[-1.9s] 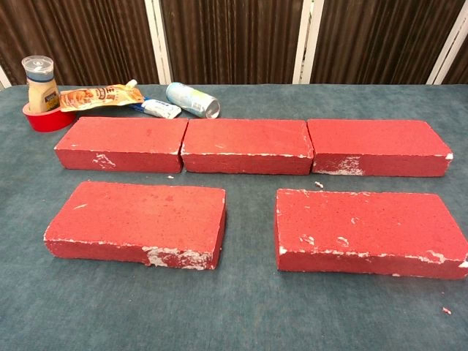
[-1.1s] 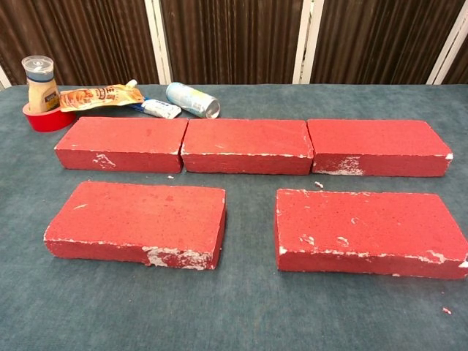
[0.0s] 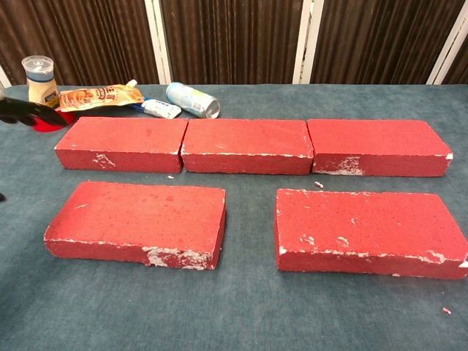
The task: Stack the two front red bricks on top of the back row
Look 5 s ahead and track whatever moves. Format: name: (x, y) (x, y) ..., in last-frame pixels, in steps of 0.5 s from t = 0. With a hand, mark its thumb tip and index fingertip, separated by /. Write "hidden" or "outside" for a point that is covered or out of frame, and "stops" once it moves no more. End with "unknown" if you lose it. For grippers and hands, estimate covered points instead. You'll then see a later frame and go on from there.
red brick with large white chipped patch: (137, 224) (137, 224) (137, 224) (137, 224) (137, 224) (137, 224) (137, 223) (137, 222) (137, 217) (119, 204) (118, 137)
left robot hand: (4, 198)/(67, 123) (70, 207)/(115, 130) (106, 227)/(143, 150) (125, 243)/(160, 161) (140, 254)/(172, 173) (146, 255)/(175, 178) (139, 257)/(171, 181) (136, 256)/(168, 182) (136, 250)/(167, 179) (116, 235)/(152, 164) (119, 166)/(149, 99)

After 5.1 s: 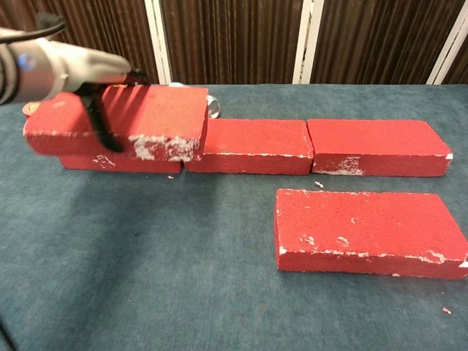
red brick with large white chipped patch: (118, 121) (156, 114) (176, 114) (188, 122) (197, 127) (200, 125) (202, 125) (208, 123) (205, 121) stops
left robot hand: (121, 150)/(148, 84) (160, 136)/(180, 81) (182, 135)/(192, 85) (194, 143)/(203, 93) (202, 148)/(212, 98) (205, 146)/(215, 96) (205, 146)/(219, 97) (210, 144)/(224, 95) (207, 141)/(222, 93) (204, 142)/(220, 94) (204, 144)/(221, 96)

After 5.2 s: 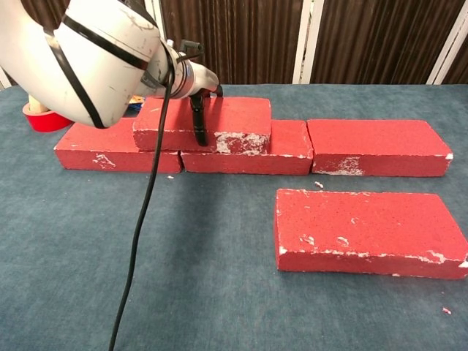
red brick with large white chipped patch: (203, 124) (200, 123) (186, 122) (185, 124) (188, 126) (190, 126) stops
left robot hand: (204, 145)/(221, 97) (199, 143)/(218, 95) (185, 142)/(204, 95) (185, 144)/(203, 97) (188, 147)/(206, 99) (191, 147)/(208, 99) (192, 147)/(209, 99) (193, 149)/(208, 99) (195, 148)/(209, 98) (192, 118)/(209, 67) (156, 66)/(178, 21)

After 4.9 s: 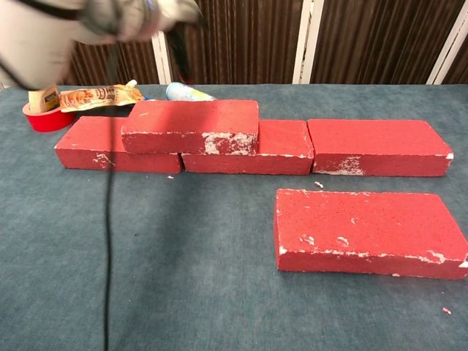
left robot hand: (186, 80)/(206, 28) (66, 26)/(95, 0) outside outside outside outside outside outside outside outside outside
right robot hand: outside outside outside outside outside (409, 243)/(362, 152) (402, 250)/(350, 159) (402, 263)/(343, 175) (398, 270)/(341, 185) (394, 273)/(340, 190) (386, 272)/(336, 190)

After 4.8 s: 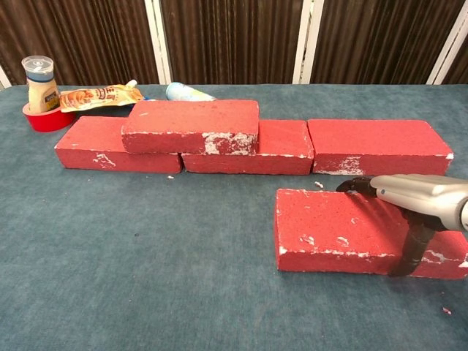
red brick with small white scuffs: (369, 233) (367, 231) (359, 191) (375, 120) (384, 108) (371, 114) (354, 119) (344, 118) (332, 121) (330, 123) (328, 124)
right robot hand: (390, 274)/(337, 191) (381, 269)/(335, 188) (376, 226)/(330, 147) (389, 151)/(347, 78) (398, 135)/(358, 70) (385, 139)/(348, 80) (368, 143)/(330, 89) (356, 141)/(322, 88) (344, 143)/(311, 91) (341, 146)/(309, 94) (339, 147)/(307, 95)

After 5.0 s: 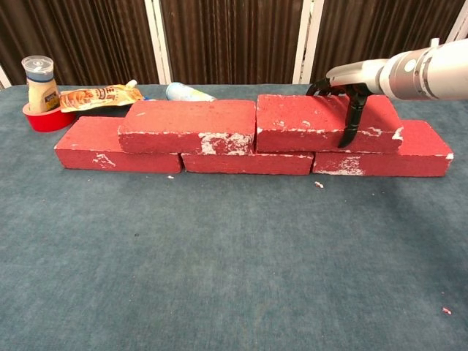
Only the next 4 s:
right robot hand: (339, 147)/(307, 95) (339, 146)/(306, 94) (341, 145)/(307, 94) (342, 146)/(307, 95) (338, 147)/(305, 96) (337, 148)/(304, 96) (335, 146)/(302, 97) (328, 135)/(296, 84) (391, 90)/(369, 28)

